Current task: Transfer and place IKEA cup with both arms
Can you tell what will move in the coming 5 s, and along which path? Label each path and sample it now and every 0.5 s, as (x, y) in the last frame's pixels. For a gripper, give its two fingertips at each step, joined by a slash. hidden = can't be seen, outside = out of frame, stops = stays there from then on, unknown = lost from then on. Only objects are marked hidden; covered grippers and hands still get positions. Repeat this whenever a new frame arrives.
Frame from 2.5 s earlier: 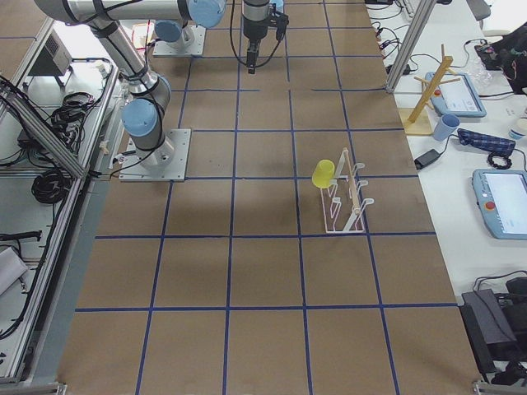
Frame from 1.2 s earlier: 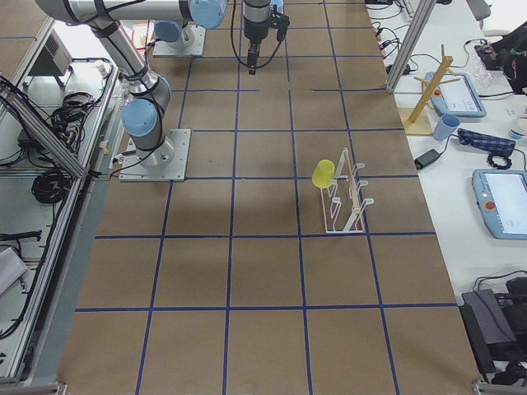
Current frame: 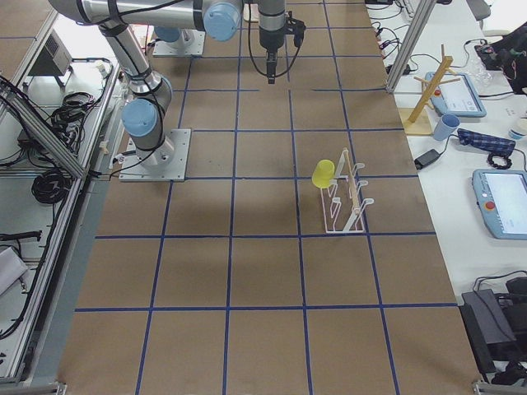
robot's right gripper: (273, 66)/(271, 83) (286, 95)/(289, 114) (300, 121)/(305, 141) (312, 139)/(320, 159) (319, 151)/(327, 171) (319, 157)/(327, 177) (320, 160)/(328, 180) (321, 161)/(328, 180) stops

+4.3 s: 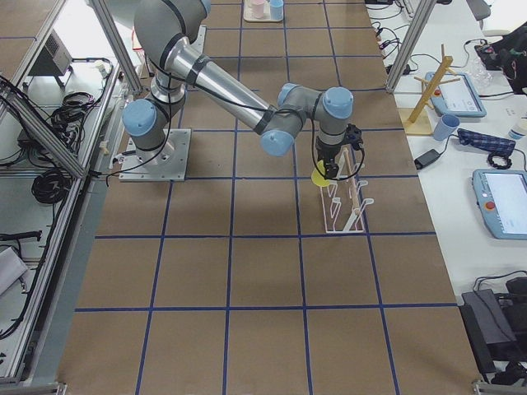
yellow cup: (323, 173) (324, 172) (320, 163) (316, 152) (311, 121) (304, 61) (297, 13) (292, 5) (287, 3) (281, 1) hidden
robot's right gripper: (321, 162)/(328, 179) (323, 164)/(328, 178) (322, 160)/(328, 174) (317, 147)/(323, 161) (305, 117)/(312, 132) (293, 52)/(297, 71) (292, 4)/(292, 23) (294, 2)/(289, 19) outside/(282, 16) outside/(276, 10) outside/(273, 6)

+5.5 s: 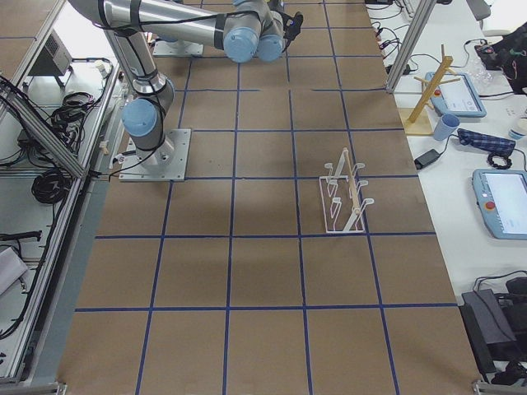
yellow cup: hidden hidden hidden hidden hidden hidden (273, 0) (279, 1) (286, 1) (288, 1) hidden
robot's right gripper: outside/(271, 4) outside/(271, 3) outside/(270, 2) outside/(270, 2) outside/(270, 2) outside/(269, 6) outside/(271, 13) (279, 5)/(269, 30) (271, 30)/(263, 57) (266, 54)/(259, 78) (265, 58)/(258, 75)

